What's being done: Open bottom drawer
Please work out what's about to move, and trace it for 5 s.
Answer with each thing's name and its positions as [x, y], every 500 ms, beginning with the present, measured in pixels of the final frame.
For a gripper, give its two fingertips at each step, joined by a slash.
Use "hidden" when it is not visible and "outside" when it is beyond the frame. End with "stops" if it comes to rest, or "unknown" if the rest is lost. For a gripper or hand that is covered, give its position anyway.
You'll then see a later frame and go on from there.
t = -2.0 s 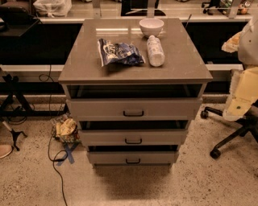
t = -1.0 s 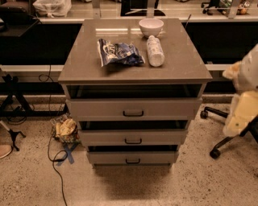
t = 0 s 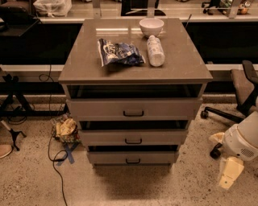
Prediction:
robot gripper with yellow fingers: [210, 138]/[221, 189] [208, 140]/[217, 189] [199, 142]/[203, 186] [191, 145]/[193, 184] [190, 150]/[193, 189] [176, 151]/[185, 191] [166, 155]/[178, 192] [163, 156]/[173, 192] [159, 157]/[168, 190] [158, 155]/[167, 189] [155, 152]/[162, 185]

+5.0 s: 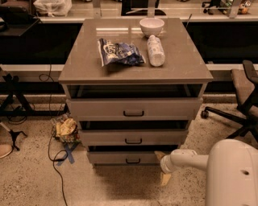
robot gripper with yellow fingers: [155, 152]/[162, 185] [154, 150]/[158, 182] [152, 148]/[154, 178] [151, 147]/[150, 173] [150, 149]/[149, 166] [149, 151]/[149, 162] [150, 154]/[150, 164] [150, 154]/[150, 164] [150, 154]/[150, 164] [151, 152]/[150, 168] [153, 148]/[151, 178]

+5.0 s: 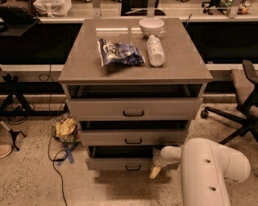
gray drawer with black handle: [133, 159] [133, 159] [133, 159] [133, 160] [133, 164] stops
robot gripper with yellow fingers: [153, 148]/[151, 178] [152, 148]/[151, 179] [152, 153]/[150, 175] [153, 158]/[153, 173] [156, 165]/[156, 176] [156, 165]/[156, 176] [156, 165]/[156, 175] [158, 159]/[156, 181] [160, 153]/[156, 186] [159, 155]/[158, 189] [159, 157]/[160, 191]

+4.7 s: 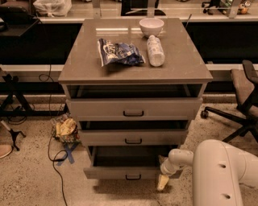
gray drawer with black handle: [133, 163] [133, 163] [133, 163] [133, 165] [133, 170] stops
robot gripper with yellow fingers: [159, 156]/[159, 190] [159, 158]/[161, 191] [158, 162]/[160, 188] [159, 168]/[160, 186] [162, 177]/[163, 189] [164, 178]/[163, 190] [164, 178]/[163, 191] [164, 176]/[165, 194] [165, 170]/[168, 204] [164, 173]/[167, 204] [163, 177]/[166, 204]

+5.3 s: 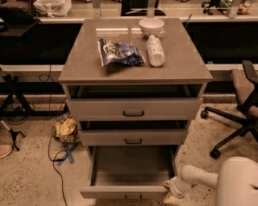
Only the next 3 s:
robot gripper with yellow fingers: [162, 184]/[164, 202] [163, 187]/[164, 200] [164, 188]/[165, 200] [164, 189]/[165, 201] [164, 190]/[166, 202] [166, 186]/[170, 204] [167, 183]/[173, 204]

